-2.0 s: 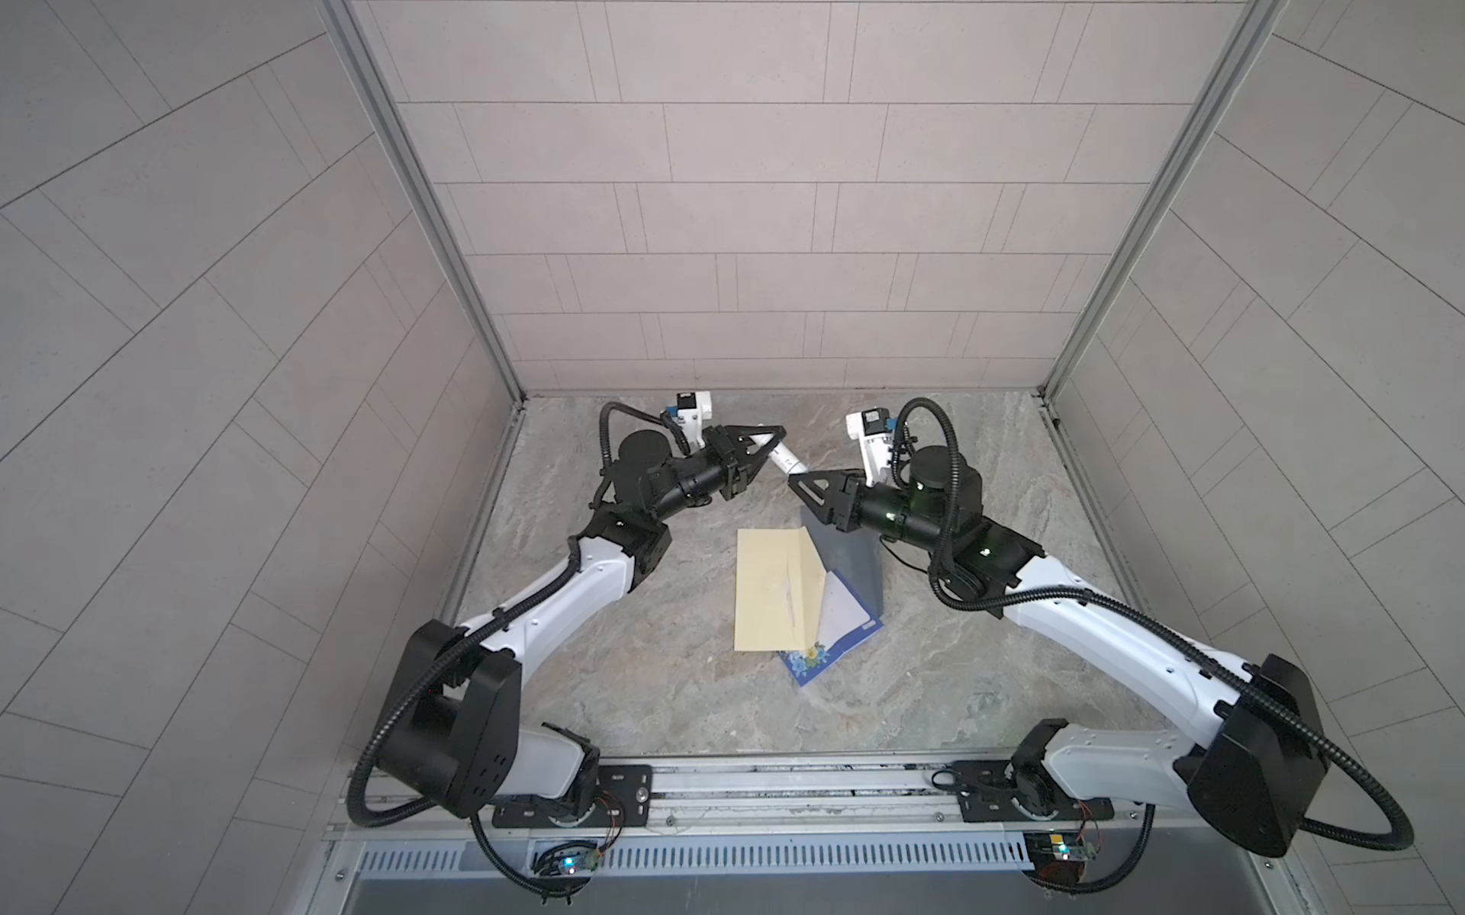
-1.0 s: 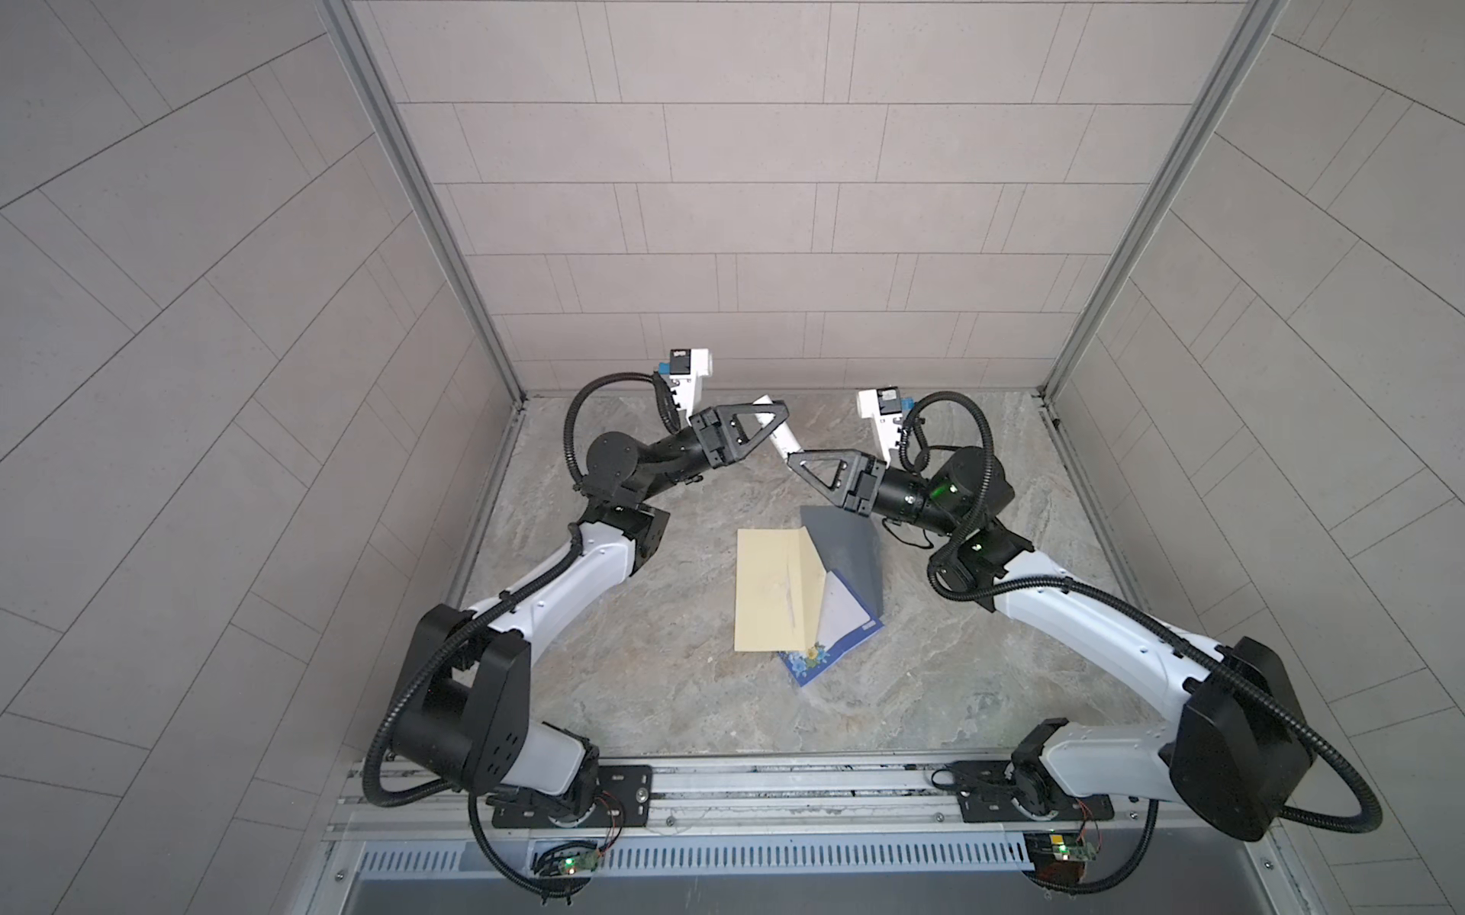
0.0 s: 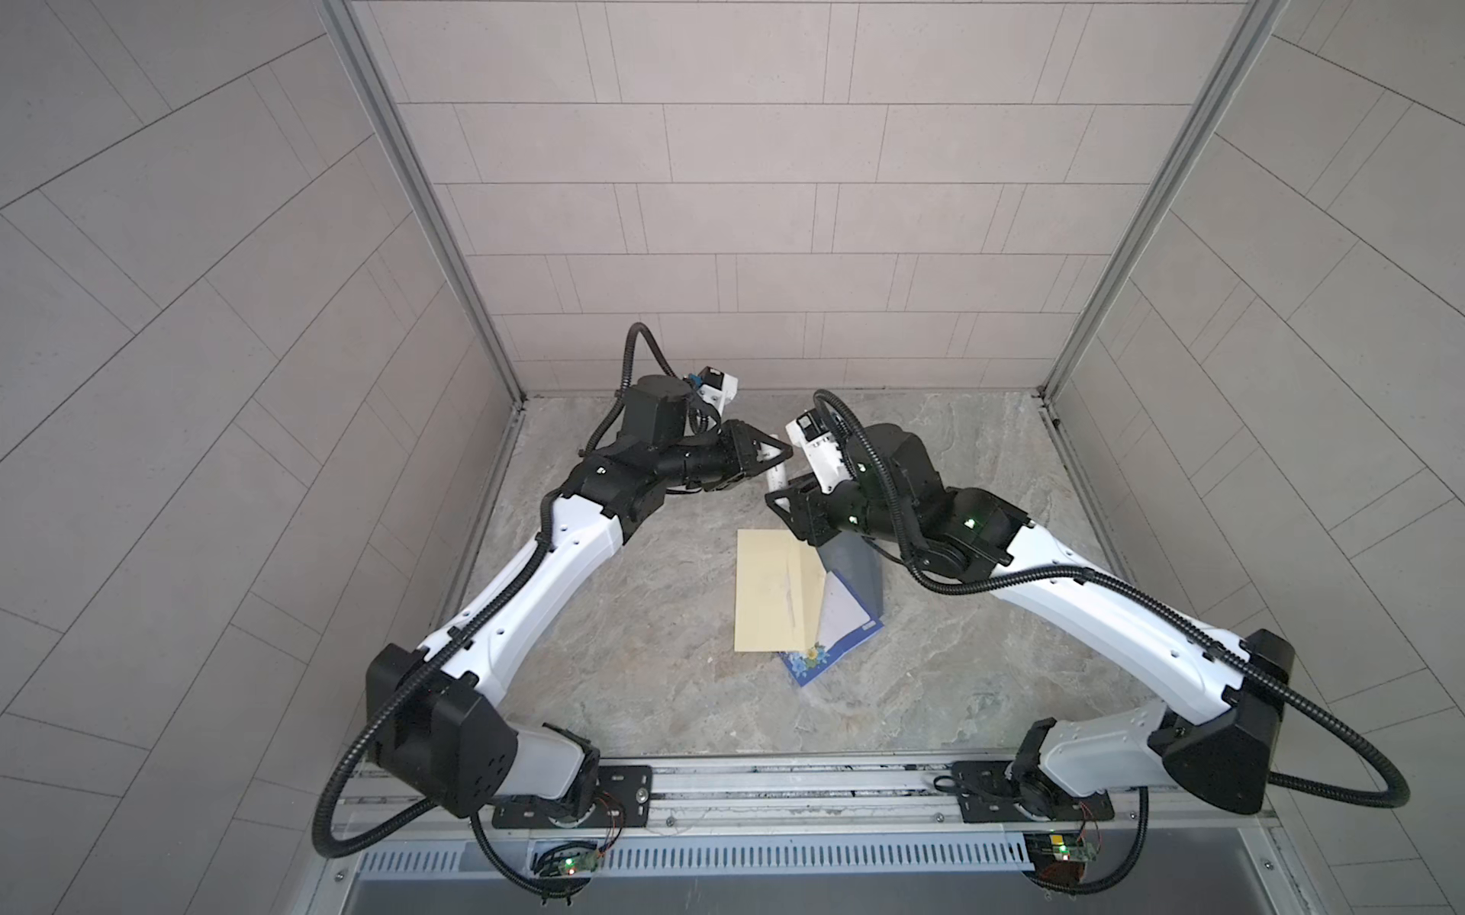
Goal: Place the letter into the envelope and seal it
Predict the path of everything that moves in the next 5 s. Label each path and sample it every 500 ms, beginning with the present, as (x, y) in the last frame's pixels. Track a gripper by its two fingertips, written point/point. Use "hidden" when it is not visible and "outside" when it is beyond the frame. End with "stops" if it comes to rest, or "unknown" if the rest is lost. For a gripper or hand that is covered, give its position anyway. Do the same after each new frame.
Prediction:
white glue stick: (776, 469) (780, 467) (784, 464) (787, 462) (783, 469) (778, 475) (774, 480) (787, 467) (785, 476) (772, 440) (764, 420)
left gripper: (792, 451)/(783, 460) (796, 447)/(787, 457) (800, 443)/(791, 454) (803, 439)/(794, 451) (794, 447)/(785, 459) (785, 456)/(776, 467) (778, 462)/(769, 474) (806, 448)/(797, 460) (799, 457)/(790, 469) (779, 417)/(769, 433) (769, 395)/(757, 413)
right gripper: (765, 496)/(783, 496) (784, 487)/(802, 483) (803, 478)/(821, 469) (822, 469)/(840, 455) (802, 483)/(820, 472) (782, 497)/(799, 490) (767, 506)/(783, 501) (785, 499)/(801, 494) (808, 476)/(817, 464) (803, 453)/(811, 458) (796, 434)/(803, 447)

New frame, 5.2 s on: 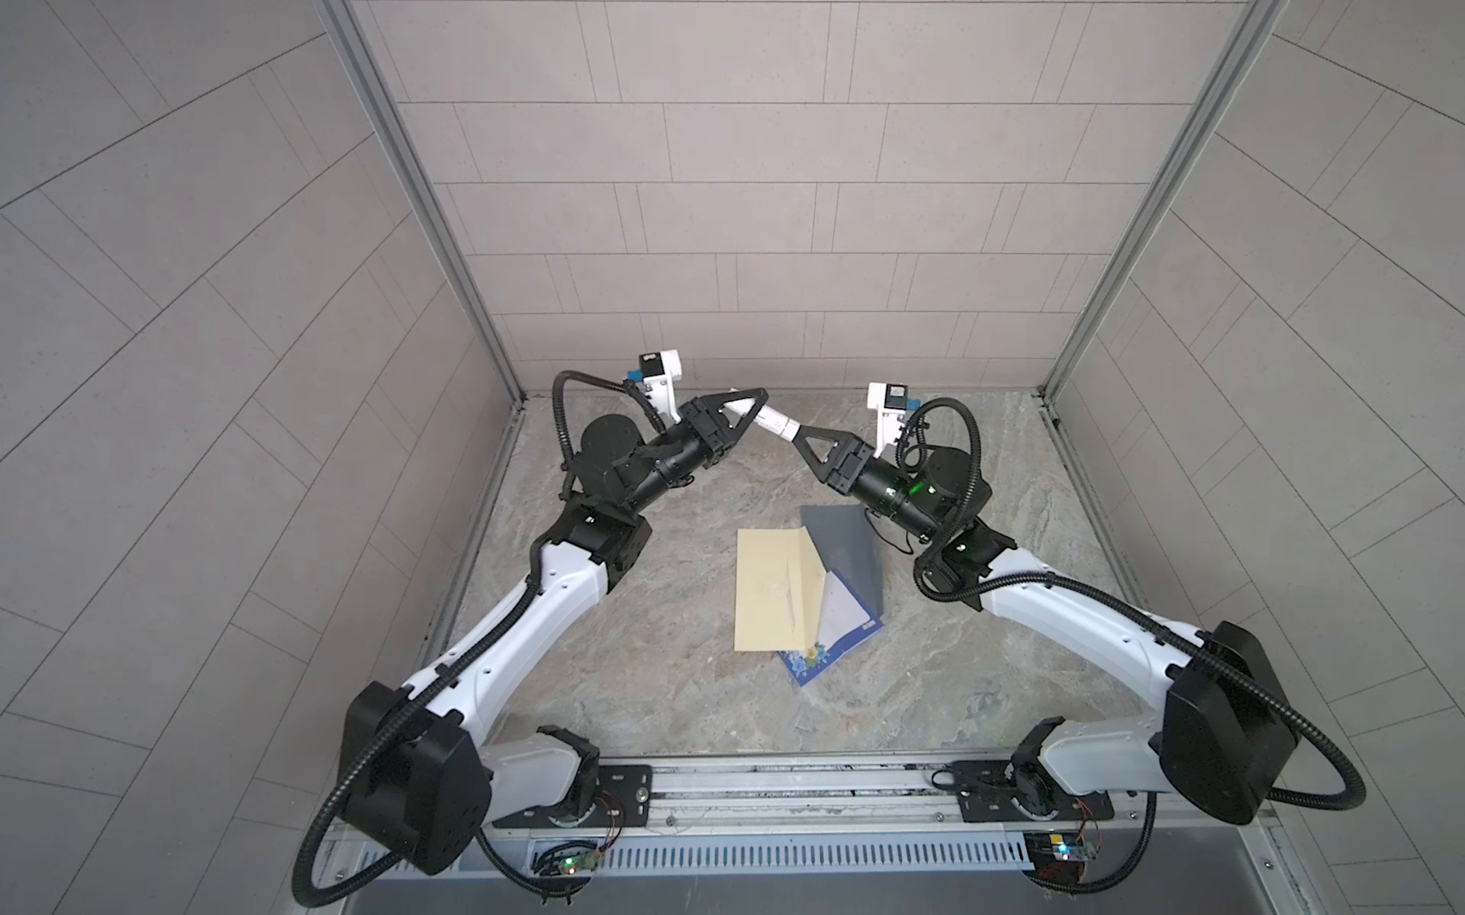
white glue stick: (762, 416) (767, 425) (765, 425) (768, 431) (771, 434) (787, 448) hidden hidden hidden hidden hidden
left gripper: (767, 391)/(755, 409) (771, 400)/(760, 419) (771, 400)/(760, 419) (775, 406)/(762, 424) (770, 408)/(757, 427) (739, 412)/(721, 437) (732, 519)/(721, 528) (730, 540)/(717, 549) (730, 560)/(715, 569) (744, 580)/(721, 590) (754, 596)/(729, 605)
right gripper: (792, 428)/(799, 441) (822, 423)/(829, 437) (785, 421)/(796, 441) (775, 417)/(788, 441) (773, 418)/(786, 441) (783, 435)/(794, 453) (769, 551)/(781, 556) (748, 572)/(762, 576) (746, 579)/(760, 584) (752, 575)/(766, 579) (759, 572)/(773, 576)

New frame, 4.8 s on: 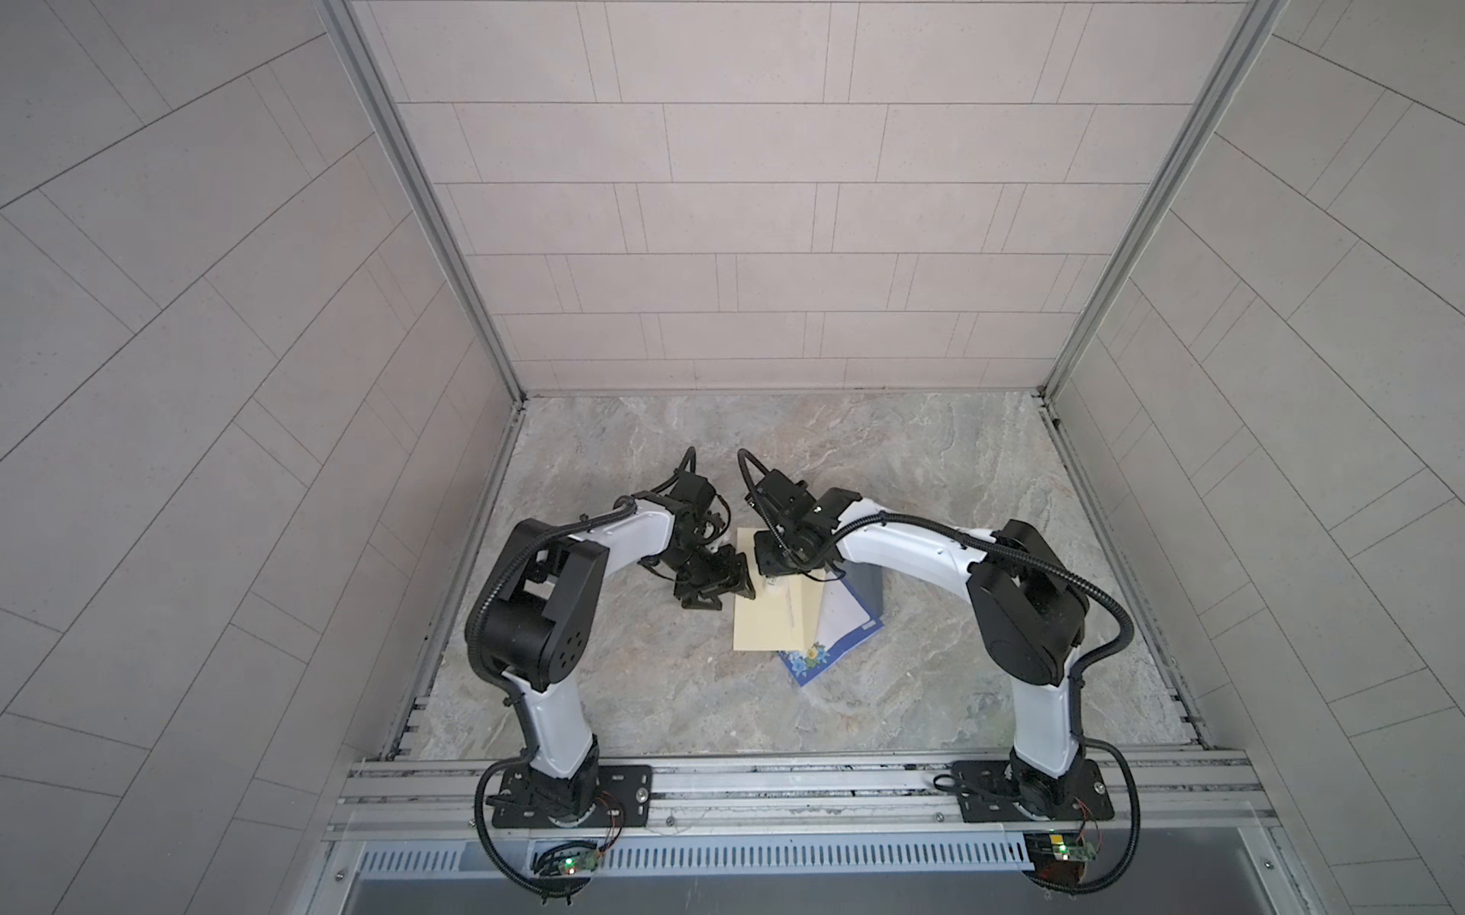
right gripper: (758, 572)/(771, 576) (761, 572)/(775, 576) (754, 582)/(767, 587) (761, 585)/(775, 589) (765, 581)/(778, 586) (759, 573)/(773, 578) (759, 576)/(773, 581) (766, 578)/(780, 583) (767, 577)/(780, 582) (763, 575)/(777, 579) (801, 545)/(811, 553)

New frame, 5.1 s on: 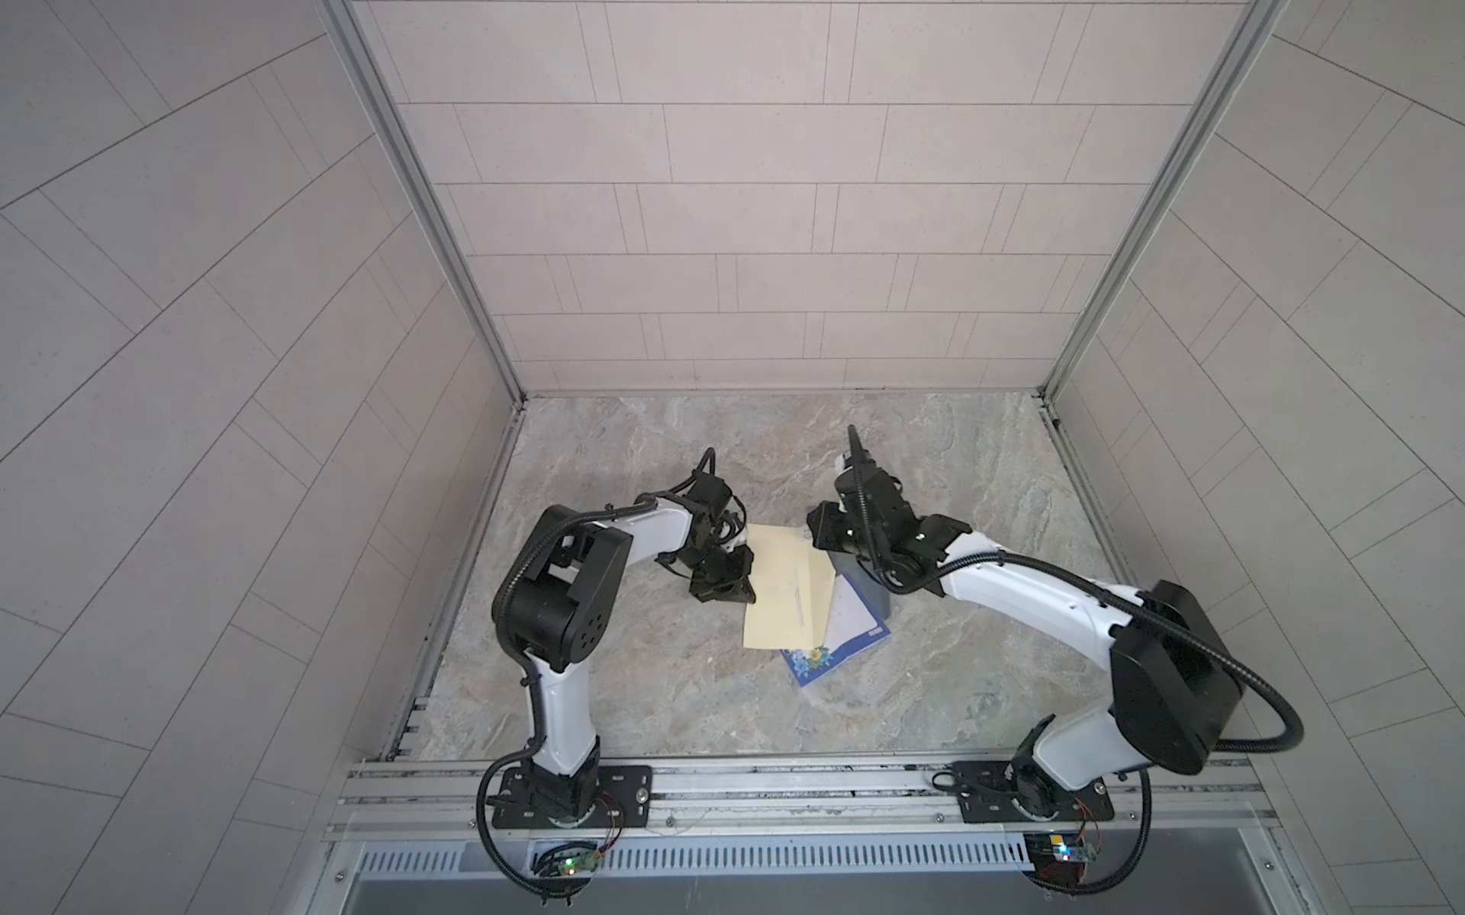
white glue stick: hidden (856, 551) (868, 590) stops
right gripper: (810, 538)/(820, 547) (852, 544)/(856, 560) (861, 563)/(868, 588) (837, 576)/(840, 588) (787, 576)/(790, 588) (771, 572)/(774, 583) (776, 586)/(778, 597) (769, 581)/(771, 592) (751, 565)/(753, 576) (770, 581)/(773, 591) (774, 588)/(777, 597)

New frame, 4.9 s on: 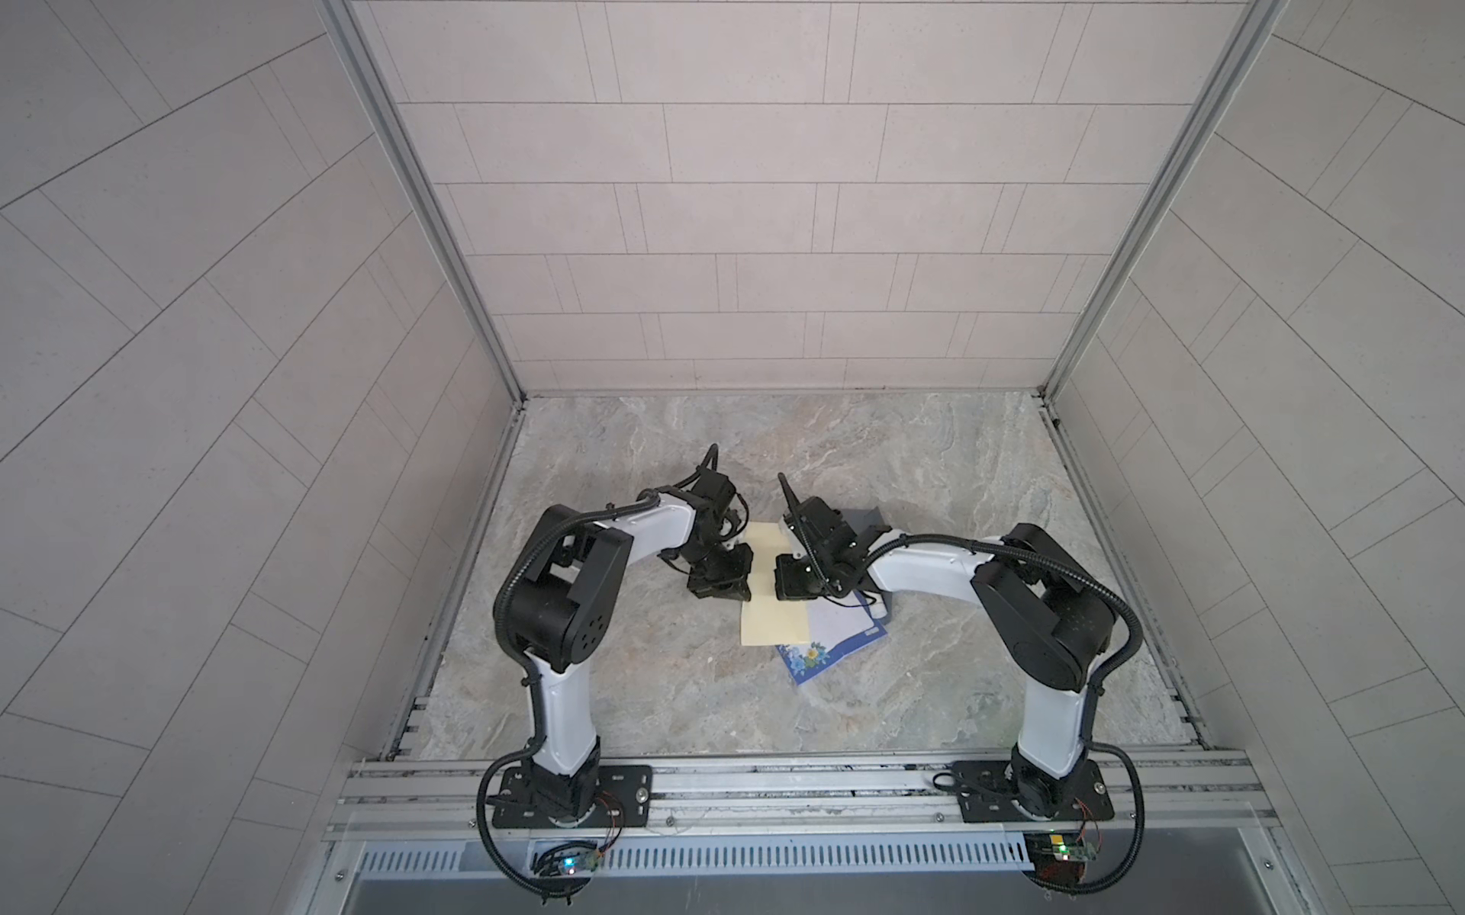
cream envelope: (774, 583) (774, 583) (774, 583) (772, 539) (771, 511) stops
left gripper: (751, 595)/(742, 599) (751, 595)/(742, 599) (751, 595)/(742, 599) (753, 547)/(744, 553) (762, 509)/(744, 516) (789, 537)/(764, 544) (804, 601)/(791, 608) (779, 623)/(766, 629) (768, 622)/(757, 631) (774, 619)/(763, 628) (787, 587)/(774, 595)
right gripper: (776, 590)/(778, 599) (768, 578)/(770, 589) (771, 565)/(777, 578) (815, 567)/(822, 581) (853, 569)/(860, 586) (865, 577)/(872, 599) (856, 607)/(866, 627) (834, 634)/(847, 651) (807, 634)/(823, 647) (798, 631)/(814, 643) (811, 611)/(822, 621)

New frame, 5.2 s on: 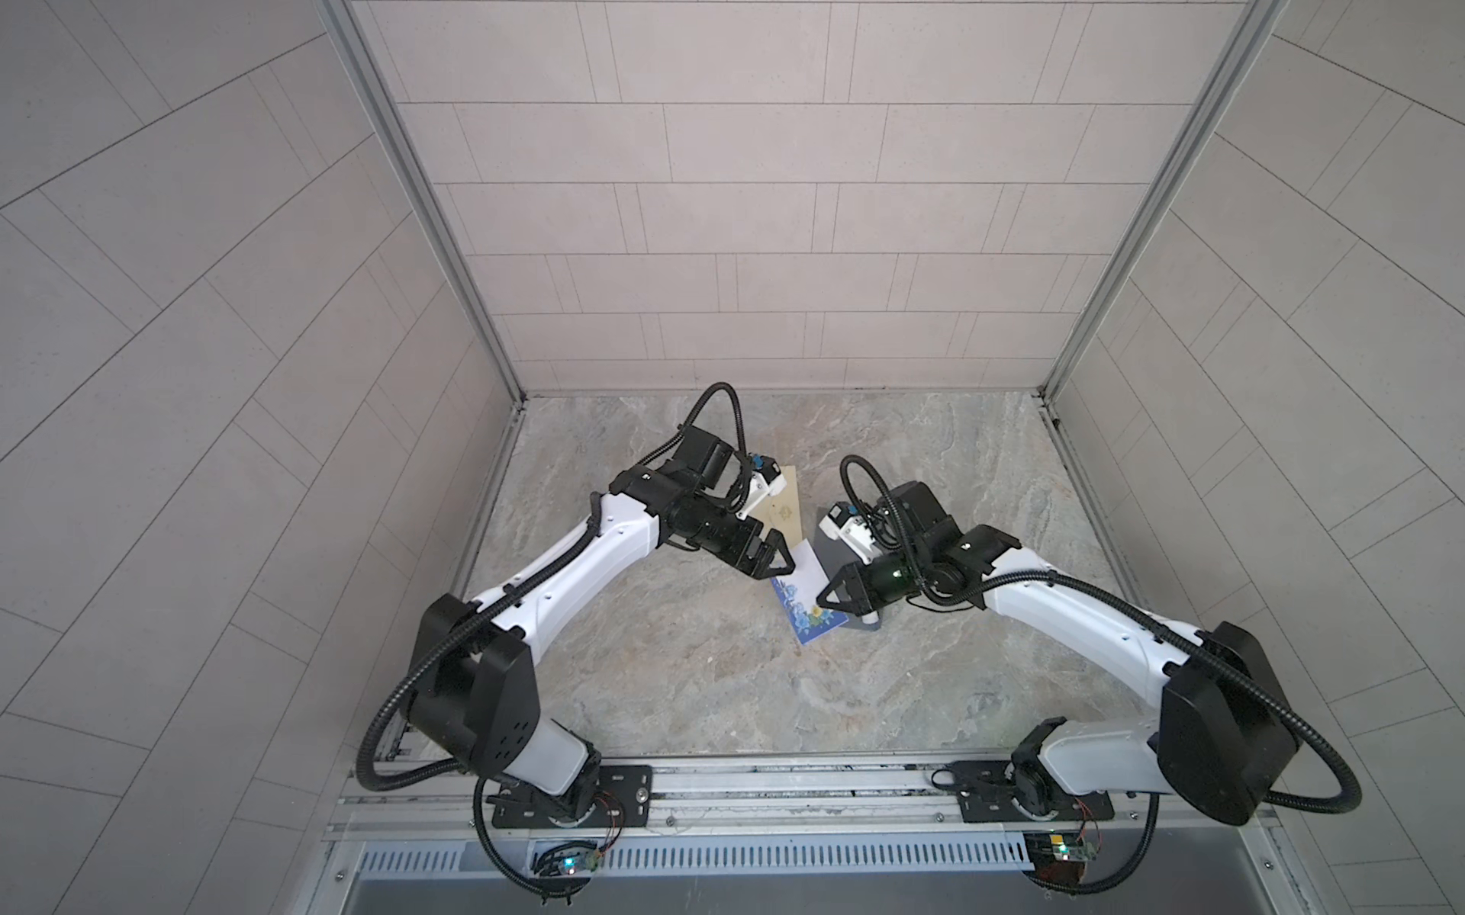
blue-bordered letter: (808, 590) (803, 613) (799, 597) (794, 506) (804, 494) (809, 481) (810, 467) (813, 467) (881, 471) (881, 535) (885, 560)
left gripper: (794, 567)/(781, 574) (806, 588)/(792, 595) (806, 588)/(794, 595) (799, 496)/(790, 508) (805, 487)/(795, 498) (809, 474)/(797, 487) (810, 460)/(797, 476) (813, 460)/(799, 476) (803, 487)/(792, 510) (813, 543)/(803, 556) (816, 575)/(808, 584)
right gripper: (817, 599)/(826, 608) (813, 618)/(824, 624) (815, 597)/(826, 606) (835, 538)/(854, 556) (816, 526)/(836, 551) (815, 504)/(832, 530) (826, 474)/(838, 499) (822, 464)/(833, 485) (884, 467)/(888, 485) (885, 524)/(891, 537) (887, 545)/(894, 557)

